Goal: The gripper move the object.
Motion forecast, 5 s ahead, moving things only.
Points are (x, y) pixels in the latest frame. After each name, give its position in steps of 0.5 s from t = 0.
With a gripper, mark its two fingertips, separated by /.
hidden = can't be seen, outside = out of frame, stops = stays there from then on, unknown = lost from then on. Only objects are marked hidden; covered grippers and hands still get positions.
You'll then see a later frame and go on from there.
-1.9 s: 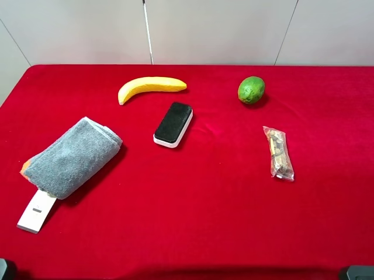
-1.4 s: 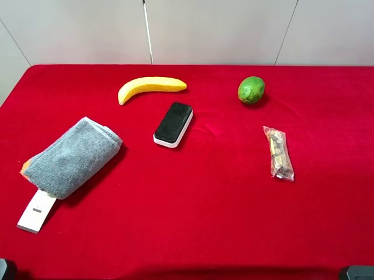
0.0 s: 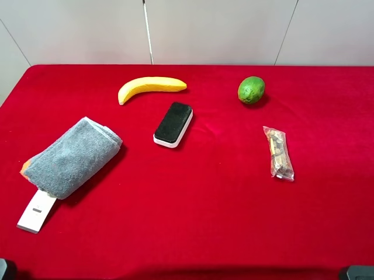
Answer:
black robot gripper: outside outside outside outside (369, 89)/(373, 79) (343, 69)/(373, 60) (310, 40)/(361, 33) (281, 25)/(334, 18) (261, 27)/(309, 22) (242, 33)/(284, 29) (234, 52)/(273, 50)

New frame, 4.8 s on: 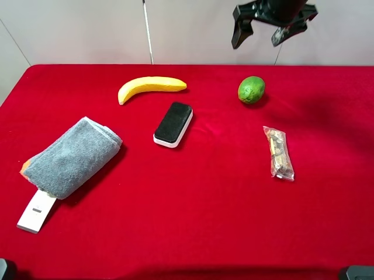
green lime: (251, 90) (251, 90) (251, 90) (251, 90) (251, 90) (250, 90) (249, 90) (249, 90) (251, 86) (252, 74) (237, 77)
black robot gripper: (234, 48)/(274, 45) (233, 59)/(272, 57) (235, 69)/(272, 67) (235, 81)/(271, 80) (232, 88)/(266, 88) (233, 90)/(264, 89) (234, 92)/(262, 91) (234, 93)/(261, 92) (236, 90)/(264, 89) (236, 79)/(266, 75) (221, 85)/(251, 76)

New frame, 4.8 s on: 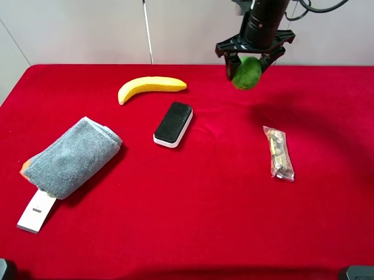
green lime: (247, 73) (217, 86) (197, 118) (187, 157) (182, 179) (183, 193) (185, 196) (185, 196) (184, 195) stops
black robot gripper: (230, 79)/(261, 73) (201, 96)/(229, 83) (181, 131)/(208, 112) (174, 171)/(199, 148) (173, 194)/(193, 171) (176, 208)/(194, 183) (178, 212)/(196, 186) (178, 212)/(197, 185) (179, 212)/(196, 179) (178, 207)/(194, 168) (174, 198)/(193, 160)

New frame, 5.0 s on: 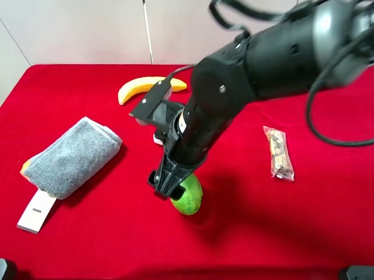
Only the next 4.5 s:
black robot gripper: (174, 198)/(193, 160) (198, 195)/(218, 153) (234, 206)/(255, 155) (286, 235)/(308, 173) (327, 248)/(351, 180) (338, 237)/(363, 167) (341, 222)/(370, 159) outside outside outside

